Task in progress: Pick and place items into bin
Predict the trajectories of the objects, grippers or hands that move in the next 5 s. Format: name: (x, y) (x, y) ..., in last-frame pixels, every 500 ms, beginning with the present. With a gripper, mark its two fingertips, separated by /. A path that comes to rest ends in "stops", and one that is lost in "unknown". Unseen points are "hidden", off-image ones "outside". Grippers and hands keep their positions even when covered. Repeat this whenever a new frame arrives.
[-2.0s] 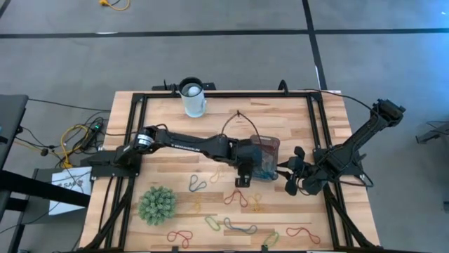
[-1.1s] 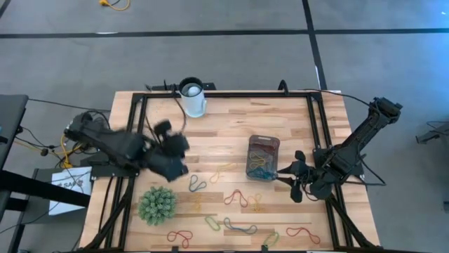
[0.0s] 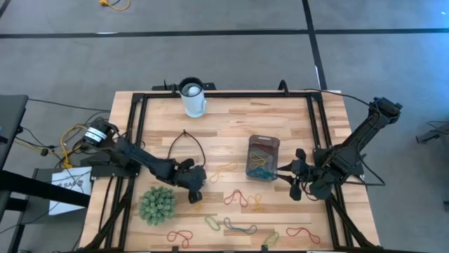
blue rubber band: (197, 184) (198, 184) (220, 176) (247, 150) (260, 153) (261, 161) hidden hidden (260, 169) stops
robot's left gripper: (202, 181)/(203, 184) (203, 182)/(203, 182) (226, 173)/(226, 173) (250, 146)/(250, 146) (262, 156)/(262, 156) (261, 160)/(261, 160) (259, 165)/(259, 165) (259, 173)/(259, 173) (258, 170)/(258, 172) (252, 142)/(252, 145) (219, 127)/(219, 129)
robot's right gripper: (276, 175)/(277, 170) (276, 175)/(277, 169) (276, 175)/(277, 169) (276, 175)/(277, 169) (278, 176)/(279, 170) (281, 174)/(282, 168) (281, 169)/(281, 164) (281, 169)/(281, 164) (281, 169)/(281, 164) (279, 169)/(280, 164) (259, 189)/(259, 183)

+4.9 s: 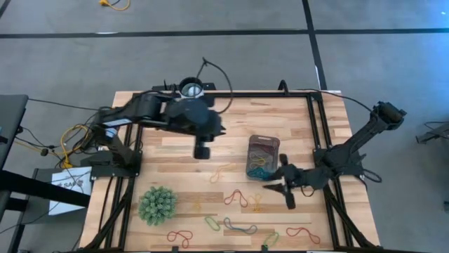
blue rubber band: (240, 227) (240, 227) (240, 227) (240, 227) (240, 227) (238, 226) (248, 211) (260, 187) (263, 164) hidden hidden
robot's left gripper: (225, 129)/(225, 132) (200, 128)/(201, 130) (190, 142)/(191, 144) (191, 150)/(192, 152) stops
robot's right gripper: (262, 186)/(261, 180) (244, 205)/(243, 200) (236, 228)/(235, 223) (240, 231)/(240, 225) (241, 233)/(241, 227) (241, 228)/(241, 225) (242, 223)/(242, 223) (262, 180)/(262, 180) (271, 161)/(271, 161) (267, 166)/(267, 166) (259, 169)/(259, 169)

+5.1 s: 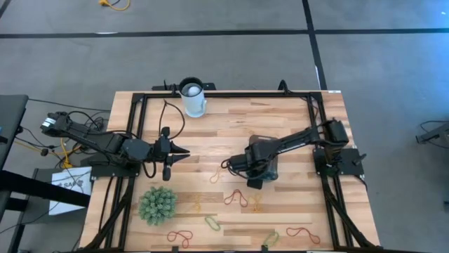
robot's left gripper: (190, 152)/(190, 155) (190, 153)/(190, 155) (190, 153)/(190, 155) (190, 153)/(190, 155) (190, 153)/(190, 155) (196, 159)/(196, 161) (211, 171)/(212, 173) (216, 173)/(217, 175) (217, 171)/(218, 173) stops
robot's right gripper: (258, 170)/(258, 170) (258, 173)/(258, 171) (260, 174)/(261, 169) (267, 172)/(269, 167) (279, 176)/(280, 170) (289, 200)/(288, 193) (288, 204)/(286, 197) (289, 199)/(287, 191) (283, 200)/(281, 192) (277, 191)/(274, 184) (265, 205)/(265, 199)

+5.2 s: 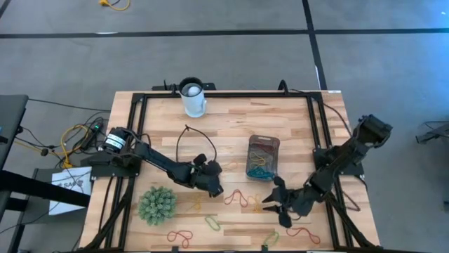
long yellow rubber band: (223, 172) (223, 172) (223, 172) (223, 172) (223, 172) (231, 171) (246, 167) (257, 160) (259, 160) (260, 161) (259, 164)
robot's left gripper: (220, 172)/(220, 172) (222, 171)/(222, 171) (220, 165)/(222, 168) (219, 165)/(222, 169) (220, 166)/(220, 167) (227, 171)/(227, 171) (246, 164)/(246, 164) (257, 151)/(257, 151) (259, 153)/(259, 153) (261, 157)/(261, 157) (256, 157)/(256, 158)

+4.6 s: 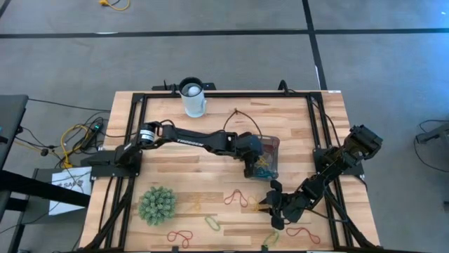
twisted yellow rubber band: (257, 204) (257, 204) (257, 204) (257, 204) (257, 204) (256, 204) (255, 204) (255, 204) hidden hidden (269, 179)
robot's left gripper: (259, 158)/(259, 158) (256, 159)/(256, 162) (259, 158)/(259, 162) (233, 161)/(233, 166) (193, 175)/(194, 181) (178, 168)/(180, 174) (169, 159)/(171, 163) (177, 169)/(179, 173) stops
robot's right gripper: (259, 210)/(259, 204) (259, 210)/(259, 204) (257, 207)/(257, 201) (259, 209)/(260, 204) (260, 215)/(261, 208) (258, 209)/(261, 204) (255, 205)/(258, 201) (256, 205)/(257, 204) (253, 214)/(253, 214) (262, 201)/(262, 201) (269, 190)/(269, 190)

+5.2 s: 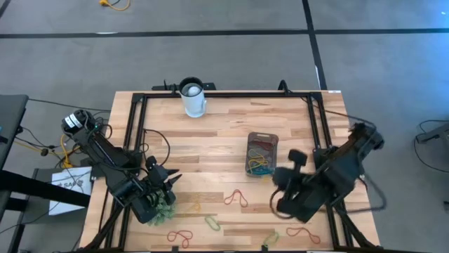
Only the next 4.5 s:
twisted yellow rubber band: (269, 179) (276, 153) (273, 151) hidden hidden (265, 159) (261, 160) (260, 161) stops
robot's left gripper: (180, 170)/(182, 174) (180, 170)/(182, 174) (180, 170)/(182, 174) (180, 170)/(182, 173) (180, 169)/(182, 173) (180, 169)/(182, 173) (180, 169)/(182, 173) (180, 173)/(182, 177) (195, 194)/(196, 198) (194, 202)/(194, 206)
robot's right gripper: (274, 179)/(274, 179) (282, 153)/(282, 153) (275, 152)/(275, 152) (269, 154)/(269, 154) (269, 155)/(269, 155) (271, 156)/(273, 154) (269, 157)/(271, 153) (255, 163)/(257, 159) (252, 169)/(254, 165) (252, 169)/(254, 165)

